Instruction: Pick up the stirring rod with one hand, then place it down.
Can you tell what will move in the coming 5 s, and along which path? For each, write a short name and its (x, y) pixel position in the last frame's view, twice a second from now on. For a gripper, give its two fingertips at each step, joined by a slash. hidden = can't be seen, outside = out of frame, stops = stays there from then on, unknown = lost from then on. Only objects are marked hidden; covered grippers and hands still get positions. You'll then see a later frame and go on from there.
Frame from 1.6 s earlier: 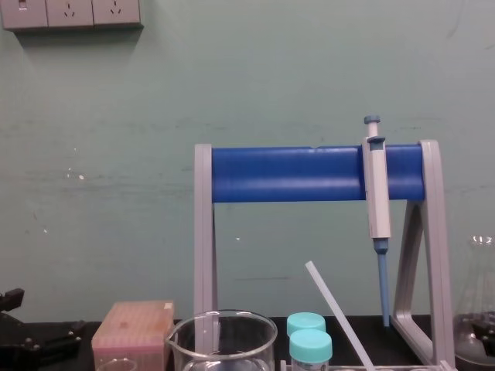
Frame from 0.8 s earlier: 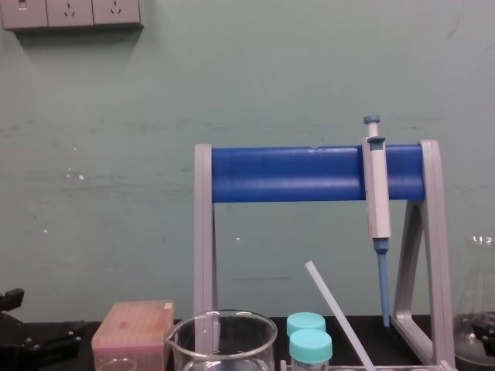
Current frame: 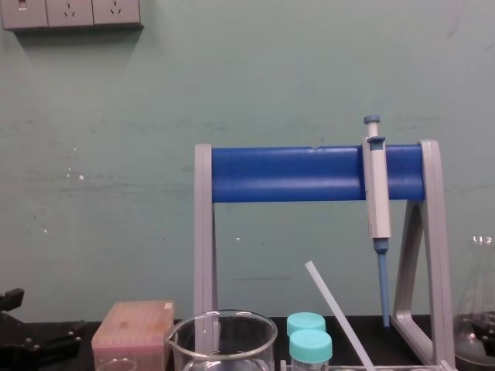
white stirring rod: (364, 357) (364, 357) (364, 357) (364, 357) (364, 357) (364, 357) (364, 357) (366, 340) (369, 322) (378, 292) (397, 242)
right black gripper: (474, 330)/(493, 316) (416, 318)/(443, 299) (357, 307)/(391, 281) (315, 308)/(352, 280) (289, 311)/(325, 283) (289, 314)/(325, 287) (294, 308)/(319, 290) (307, 284)/(325, 271) (319, 259)/(331, 251) (337, 224)/(345, 219) (361, 172)/(369, 168)

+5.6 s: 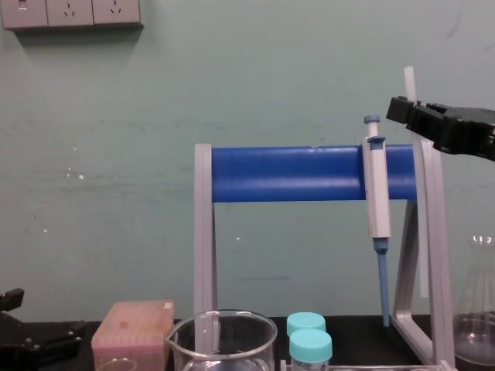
white stirring rod: (419, 182) (416, 185) (414, 189) (413, 192) (412, 195) (401, 220) (388, 251) (374, 282) (373, 319) (371, 348) (368, 352)
right black gripper: (390, 111)/(399, 107) (386, 113)/(396, 109) (384, 117)/(393, 113) (382, 121)/(390, 117) (380, 124)/(389, 120) (367, 150)/(376, 146) (351, 182)/(360, 178) (336, 214)/(344, 209) (331, 254)/(339, 249) (327, 286)/(336, 279) (321, 289)/(340, 276)

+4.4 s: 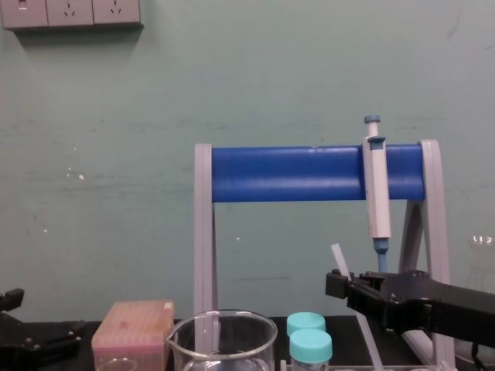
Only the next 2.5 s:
white stirring rod: (372, 348) (369, 351) (366, 354) (363, 357) stops
right black gripper: (328, 285)/(336, 280) (322, 288)/(339, 276) (316, 291)/(343, 273) (329, 294)/(366, 271) (415, 301)/(458, 281) (465, 327)/(493, 311)

